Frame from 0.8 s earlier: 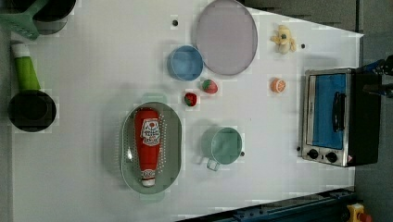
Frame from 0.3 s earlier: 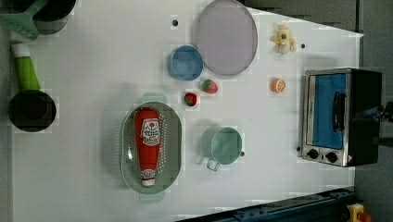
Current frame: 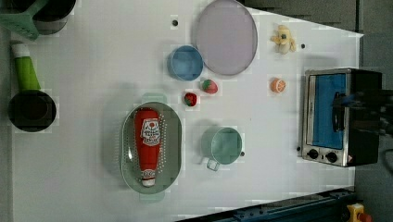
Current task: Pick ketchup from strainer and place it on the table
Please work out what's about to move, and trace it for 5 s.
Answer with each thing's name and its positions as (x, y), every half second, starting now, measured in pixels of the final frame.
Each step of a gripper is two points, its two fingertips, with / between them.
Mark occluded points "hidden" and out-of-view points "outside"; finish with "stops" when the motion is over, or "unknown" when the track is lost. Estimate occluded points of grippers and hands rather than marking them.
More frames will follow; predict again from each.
red ketchup bottle: (148, 144) (148, 144) (148, 144) (148, 144) (147, 144) (153, 144) (159, 144) (203, 129) (250, 113) (297, 96) (283, 104)
robot gripper: (333, 102)/(343, 125) (228, 115)/(238, 116) (170, 129)/(182, 133) (139, 137)/(157, 140) (133, 143)/(155, 143) (139, 143)/(159, 143) (146, 142)/(165, 143) (192, 125)/(210, 130) (241, 106)/(258, 117) (290, 87)/(306, 103) (277, 95)/(293, 110)

